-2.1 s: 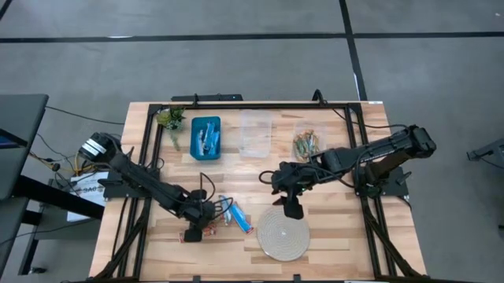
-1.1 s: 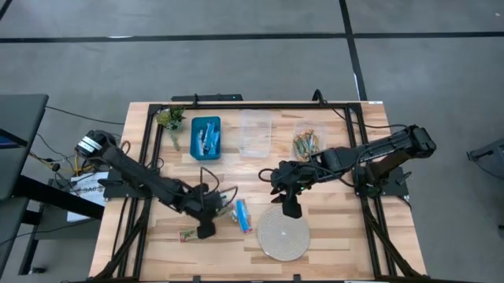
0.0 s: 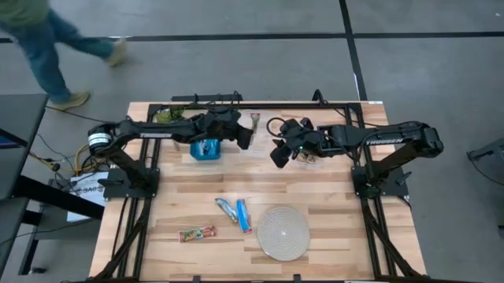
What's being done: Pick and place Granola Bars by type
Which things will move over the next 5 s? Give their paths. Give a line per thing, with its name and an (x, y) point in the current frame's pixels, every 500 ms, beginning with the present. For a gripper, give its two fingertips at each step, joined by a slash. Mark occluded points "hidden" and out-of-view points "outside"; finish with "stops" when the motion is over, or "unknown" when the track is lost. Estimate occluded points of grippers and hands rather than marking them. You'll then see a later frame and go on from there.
red and green granola bar: (254, 123) (255, 144) stops
blue and silver granola bar: (227, 210) (227, 210) (227, 210) (227, 210) (227, 210) (228, 211) (237, 194) (249, 149) (252, 126) (255, 129) (256, 130)
robot's left gripper: (253, 132)/(253, 132) (252, 129)/(255, 131) (245, 177)/(244, 183) (233, 200)/(231, 206) (229, 212)/(227, 218) (229, 213)/(228, 217) (230, 212)/(230, 212) (247, 152)/(247, 152) (250, 125)/(251, 126) (253, 126)/(256, 131) (248, 161)/(248, 167)
robot's right gripper: (274, 141)/(278, 136) (274, 142)/(278, 137) (279, 167)/(281, 161) (282, 187)/(282, 180) (282, 191)/(283, 184) (282, 190)/(282, 183) (282, 188)/(282, 181) (278, 162)/(281, 156) (278, 149)/(281, 143) (278, 151)/(281, 145) (282, 181)/(284, 175)

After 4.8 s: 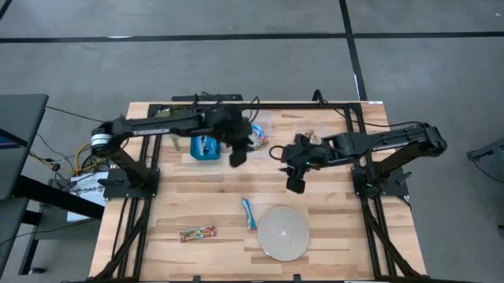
blue granola bar: (249, 215) (249, 215) (249, 215) (247, 205) (245, 190) (248, 165) (263, 130) (259, 128) stops
robot's left gripper: (254, 145)/(254, 150) (235, 178)/(235, 184) (206, 187)/(205, 193) (197, 191)/(196, 197) (198, 189)/(196, 195) (204, 177)/(203, 182) (199, 152)/(202, 155) (198, 155)/(201, 158) (194, 200)/(192, 205) (191, 228)/(190, 234) (194, 238)/(194, 243)
robot's right gripper: (280, 169)/(281, 163) (273, 198)/(278, 191) (248, 208)/(258, 199) (243, 212)/(254, 204) (245, 211)/(247, 209) (237, 156)/(237, 156) (261, 116)/(262, 115) (256, 122)/(261, 118) (241, 156)/(246, 144) (246, 198)/(245, 184) (250, 202)/(250, 187)

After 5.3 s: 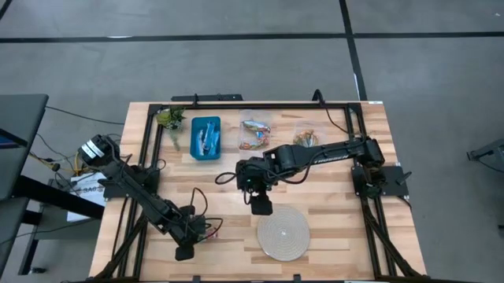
red and green granola bar: (200, 235) (220, 212) (232, 187) (243, 162) (254, 138) stops
robot's left gripper: (195, 239)/(195, 240) (214, 218)/(214, 218) (241, 154)/(241, 154) (251, 133)/(251, 133) (248, 131)/(251, 133) (247, 126)/(248, 131) (223, 132)/(222, 138) (219, 139)/(218, 146) (204, 167)/(202, 175) (207, 177)/(204, 185) (207, 184)/(203, 192)
robot's right gripper: (251, 202)/(250, 188) (251, 181)/(252, 166) (268, 131)/(276, 118) (273, 116)/(282, 105) (279, 117)/(287, 105) (284, 139)/(288, 127) (294, 158)/(298, 147) (287, 166)/(289, 153) (310, 193)/(302, 178) (311, 181)/(306, 168) (316, 182)/(310, 167)

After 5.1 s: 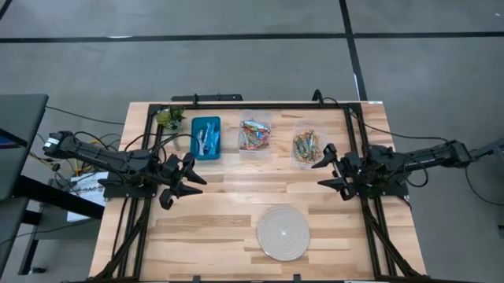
robot's left gripper: (207, 184)/(203, 192) (206, 184)/(202, 191) (206, 184)/(203, 191) (205, 188)/(201, 196) (201, 204)/(196, 211) (195, 201)/(191, 208) (192, 188)/(189, 196) stops

